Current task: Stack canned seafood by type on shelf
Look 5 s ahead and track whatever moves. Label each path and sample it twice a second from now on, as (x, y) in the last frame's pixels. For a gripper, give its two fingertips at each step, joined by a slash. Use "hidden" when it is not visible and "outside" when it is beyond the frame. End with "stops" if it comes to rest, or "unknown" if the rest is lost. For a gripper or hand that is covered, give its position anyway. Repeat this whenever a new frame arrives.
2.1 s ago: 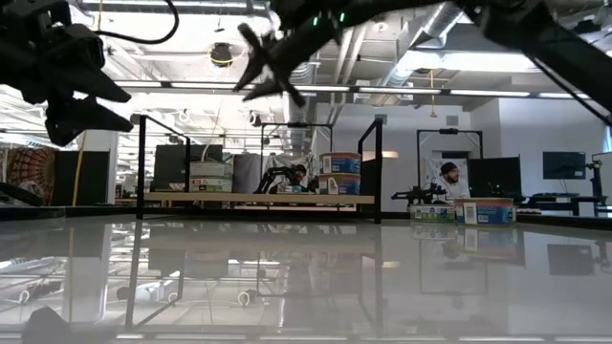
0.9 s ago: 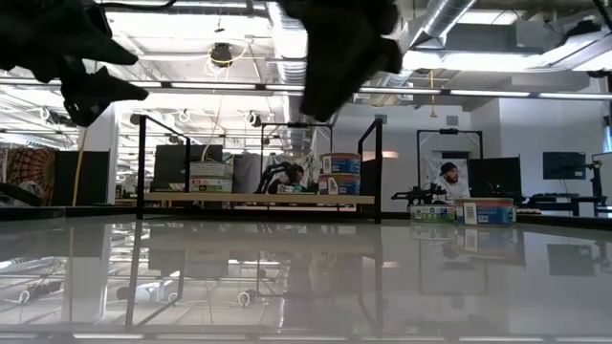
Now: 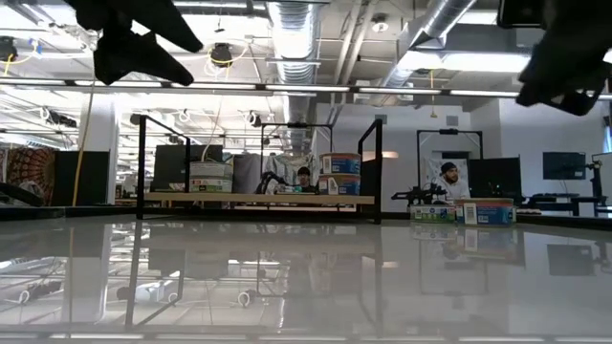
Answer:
robot's left gripper: (194, 78)/(202, 50) (116, 119)/(135, 96) outside outside outside (291, 58)/(309, 13) (231, 126)/(256, 95) (162, 187)/(186, 163) (156, 186)/(178, 154) stops
robot's right gripper: (524, 85)/(520, 103) (528, 113)/(524, 128) (529, 122)/(526, 138) (529, 122)/(526, 137) (526, 122)/(524, 138) (527, 122)/(525, 137) (519, 118)/(521, 135) (399, 117)/(409, 138) (308, 148)/(321, 166) (296, 172)/(310, 187) (296, 174)/(309, 189)

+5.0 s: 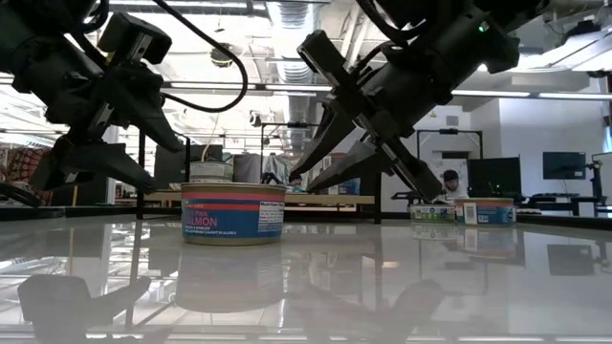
robot's left gripper: (158, 185)/(179, 152) (158, 185)/(179, 152) (159, 185)/(179, 152) (163, 182)/(184, 149) (155, 176)/(175, 144) (157, 177)/(176, 145) (166, 179)/(184, 150) (169, 182)/(187, 152) (159, 183)/(178, 151) (159, 183)/(178, 152) (142, 199)/(166, 164)
robot's right gripper: (296, 174)/(309, 189) (304, 186)/(320, 202) (298, 178)/(330, 209) (298, 178)/(330, 209) (299, 178)/(331, 210) (289, 161)/(321, 193) (294, 154)/(324, 183) (270, 175)/(300, 204) (268, 183)/(293, 205) stops

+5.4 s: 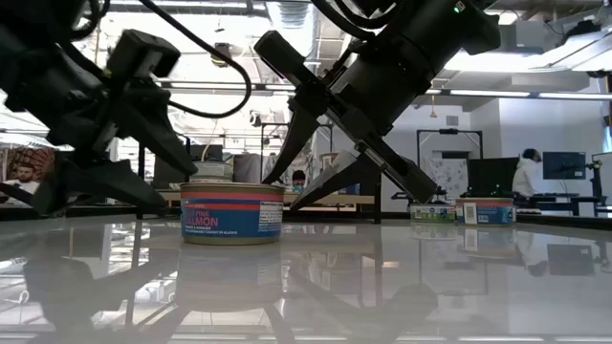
blue and pink salmon can: (232, 214) (232, 214) (234, 214) (235, 214) (235, 214) (235, 213) (234, 212) (234, 211) (235, 195) (234, 190) (233, 190)
robot's left gripper: (172, 207)/(195, 174) (181, 203)/(204, 169) (192, 186)/(213, 148) (185, 200)/(207, 165) (185, 199)/(209, 163) (174, 211)/(209, 159) (176, 198)/(213, 139) (164, 231)/(214, 169) (174, 226)/(223, 162) (190, 221)/(237, 160) (196, 219)/(242, 160)
robot's right gripper: (268, 184)/(294, 206) (273, 189)/(296, 208) (276, 191)/(294, 206) (279, 193)/(295, 207) (280, 194)/(296, 207) (280, 194)/(296, 207) (284, 197)/(291, 203) (288, 201)/(295, 206) stops

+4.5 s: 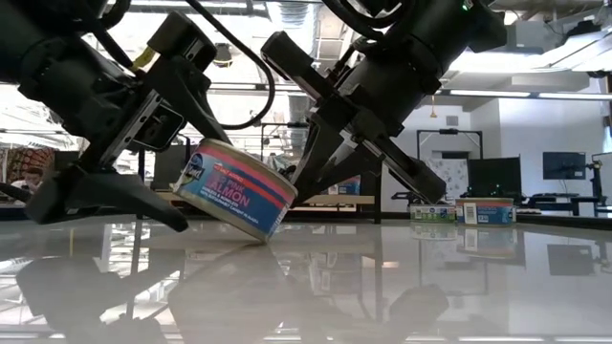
blue and pink salmon can: (234, 190) (233, 190) (233, 190) (233, 192) (279, 170) (315, 167) (346, 171) stops
robot's left gripper: (190, 221)/(237, 160) (196, 219)/(242, 160) (206, 203)/(239, 159) (204, 206)/(233, 165) (247, 190)/(271, 154) (312, 152)/(328, 130) (329, 175)/(343, 156) (330, 172)/(343, 154) (322, 173)/(335, 157) (326, 172)/(338, 155) (328, 174)/(342, 152)
robot's right gripper: (293, 207)/(296, 209) (290, 205)/(292, 207) (289, 204)/(291, 205) (279, 192)/(286, 198) (420, 147)/(431, 152) (512, 157)/(518, 156) (508, 164)/(510, 161) (521, 162)/(521, 158) (517, 162)/(517, 158) (514, 162)/(515, 159) (512, 162)/(513, 159)

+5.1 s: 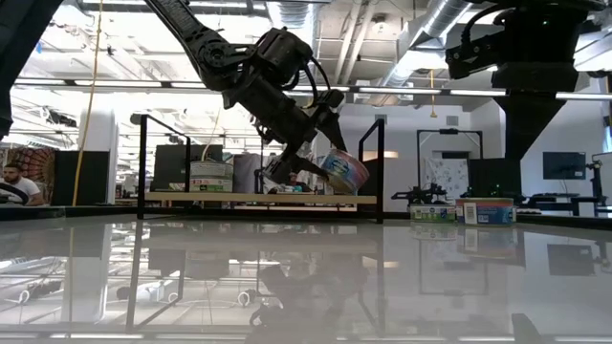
robot's left gripper: (327, 175)/(343, 152) (326, 178)/(343, 154) (322, 183)/(339, 161) (328, 180)/(345, 157) (328, 179)/(347, 155) (319, 177)/(336, 155) (321, 144)/(344, 121) (280, 102)/(305, 76) (212, 111)/(234, 80) (134, 131)/(136, 98) outside
robot's right gripper: (511, 162)/(512, 159) (511, 162)/(512, 159) (510, 163)/(511, 159) (510, 162)/(511, 159) (507, 163)/(508, 160) (501, 163)/(503, 160) (494, 163)/(496, 161) (457, 155)/(463, 157) (458, 132)/(460, 133) (433, 95)/(434, 95) (359, 119)/(360, 120)

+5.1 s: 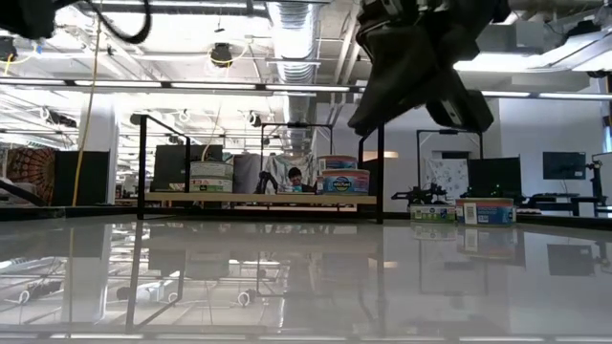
green and white tuna can: hidden hidden (78, 224) (130, 220) stops
robot's left gripper: outside outside (91, 224)/(98, 213) (162, 100)/(176, 62) (104, 122)/(119, 90) (104, 121)/(120, 89) (104, 121)/(120, 89) (112, 118)/(133, 86) (111, 152)/(133, 129) (71, 185)/(89, 161) (67, 201)/(88, 174)
robot's right gripper: (358, 128)/(359, 129) (355, 126)/(357, 128) (349, 122)/(350, 123) (346, 118)/(347, 119) (341, 119)/(345, 125) (339, 121)/(344, 126) (340, 120)/(345, 126) (341, 119)/(345, 124) (297, 148)/(311, 163) (187, 164)/(209, 187) (188, 178)/(209, 199)

